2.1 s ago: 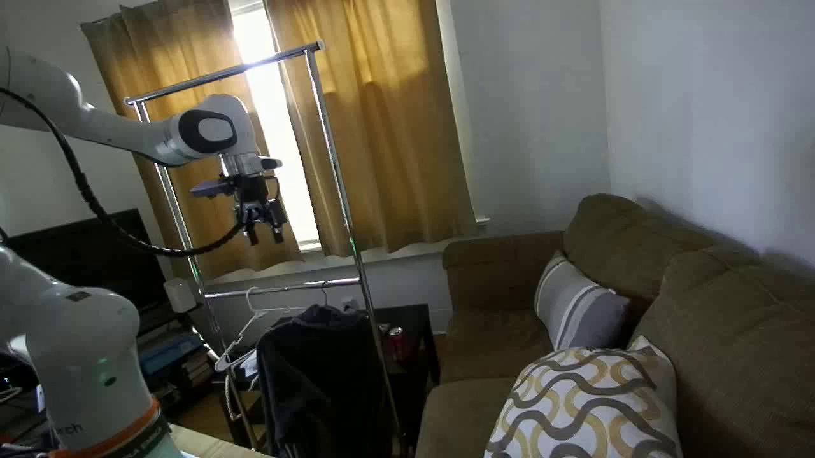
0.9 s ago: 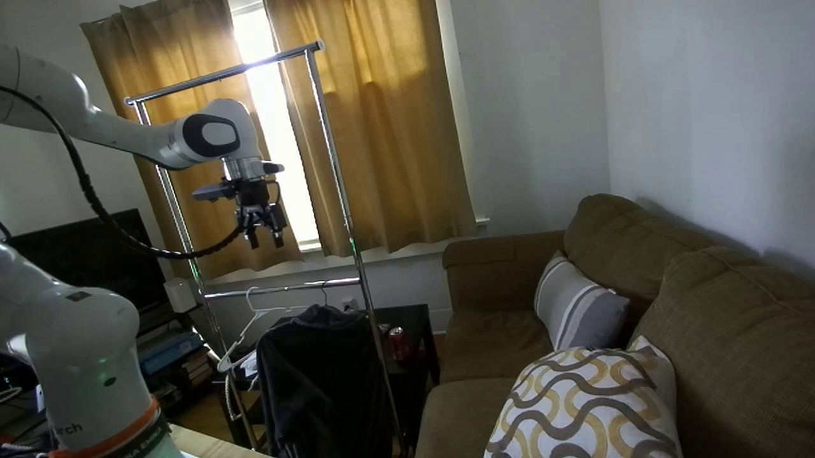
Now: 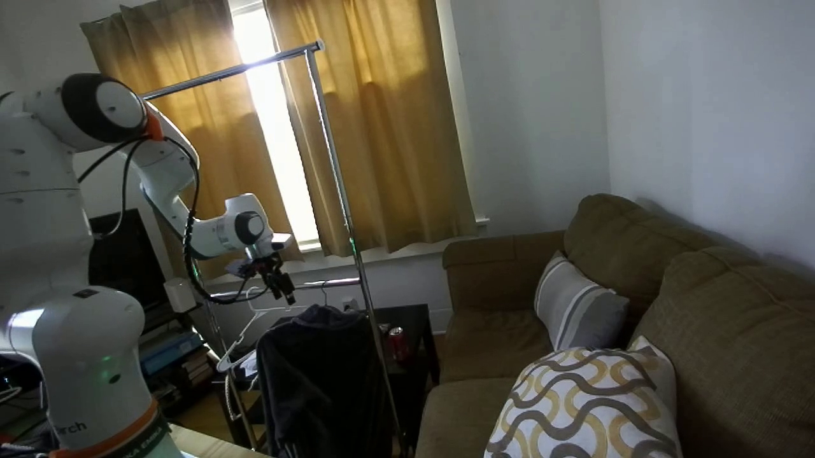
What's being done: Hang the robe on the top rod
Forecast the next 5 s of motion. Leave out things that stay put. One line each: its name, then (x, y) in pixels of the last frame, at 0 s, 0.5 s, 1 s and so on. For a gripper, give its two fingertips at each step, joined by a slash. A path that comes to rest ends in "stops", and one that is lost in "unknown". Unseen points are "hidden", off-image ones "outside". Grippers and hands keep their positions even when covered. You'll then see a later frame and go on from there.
gripper: (293, 302)/(280, 298) (297, 304)/(284, 299) (297, 313)/(284, 307) (302, 323)/(290, 315) (308, 334)/(296, 326) (311, 336)/(305, 332) (314, 335)/(313, 334) (315, 331)/(312, 330) (318, 321)/(316, 321) (317, 312)/(315, 312) (313, 314)/(311, 313)

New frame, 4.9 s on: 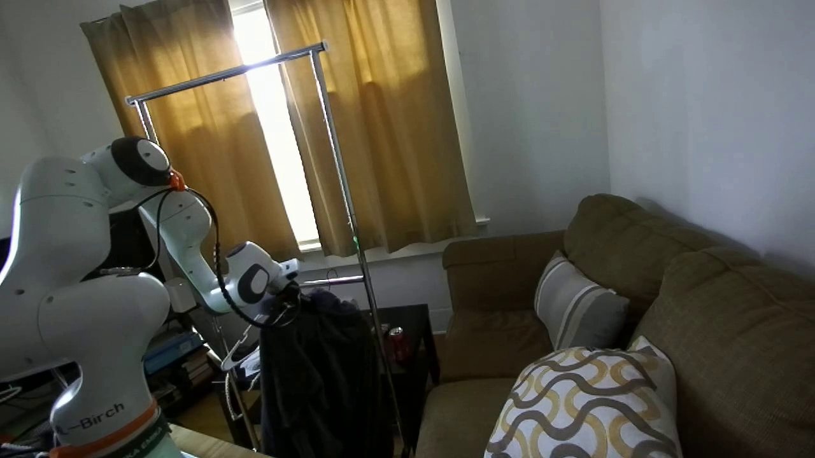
dark robe with hanger: (323, 384) (318, 382) (314, 375) (309, 366) (300, 357) (291, 350) (289, 344) (289, 334) (294, 313) (294, 275) (286, 255)
gripper: (315, 313)/(312, 313) (311, 309)/(309, 309) (308, 298)/(306, 298) (303, 275)/(301, 276) (289, 267)/(287, 266) (274, 251)/(272, 251) (267, 233)/(266, 233) (268, 232)/(267, 232) (267, 190)/(265, 191) (259, 156)/(257, 157) (247, 136)/(245, 137)

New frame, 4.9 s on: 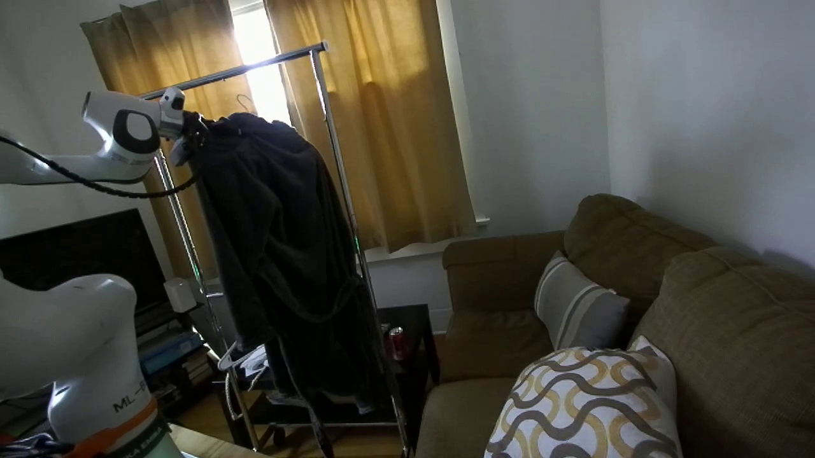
dark robe with hanger: (288, 258) (282, 246) (280, 231) (280, 222) (282, 221) (283, 224) (280, 227) (273, 232) stops
gripper: (249, 138)/(247, 140) (240, 127)/(238, 129) (233, 112)/(231, 114) (231, 104)/(229, 105) (237, 106)/(235, 106) (244, 113)/(241, 113) (243, 118)/(234, 117) (234, 108)/(217, 110) (229, 105)/(214, 108) (215, 94)/(201, 96) (213, 88)/(196, 91)

